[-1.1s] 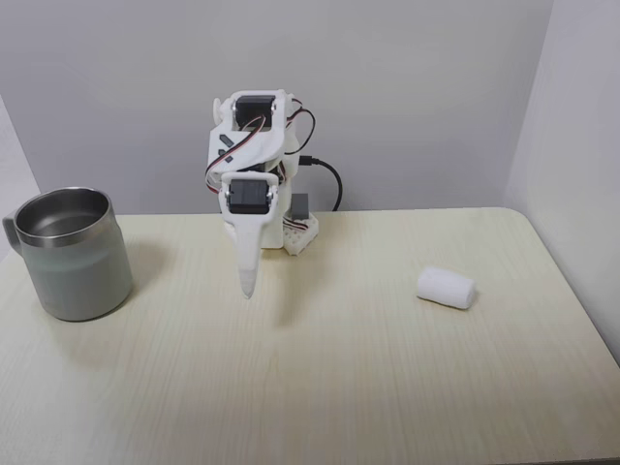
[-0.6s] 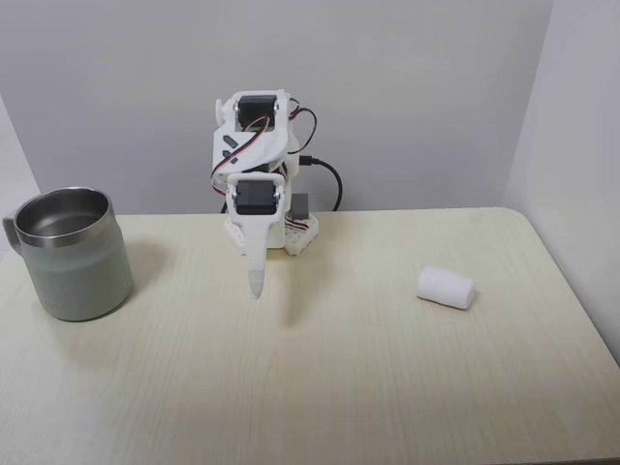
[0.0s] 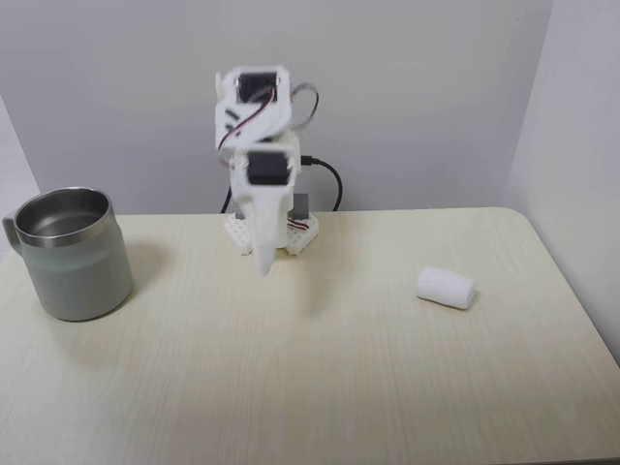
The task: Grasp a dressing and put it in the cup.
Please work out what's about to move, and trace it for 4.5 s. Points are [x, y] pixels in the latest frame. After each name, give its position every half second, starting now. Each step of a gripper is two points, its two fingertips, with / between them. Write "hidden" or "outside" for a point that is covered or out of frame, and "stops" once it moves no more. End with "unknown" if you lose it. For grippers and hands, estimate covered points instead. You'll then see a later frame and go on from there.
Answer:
white rolled dressing: [447, 288] [447, 288] [447, 289] [446, 291] [439, 295] [449, 262] [471, 204] [358, 143] [115, 126] [47, 158]
white robot gripper: [263, 270]/[264, 275] [344, 225]/[375, 216] [406, 243]/[449, 228] [422, 289]/[458, 267] [422, 307]/[447, 283] [435, 275]/[458, 256] [455, 217]/[486, 204] [350, 155]/[366, 160] [123, 132]/[105, 143] [60, 161]/[35, 173]

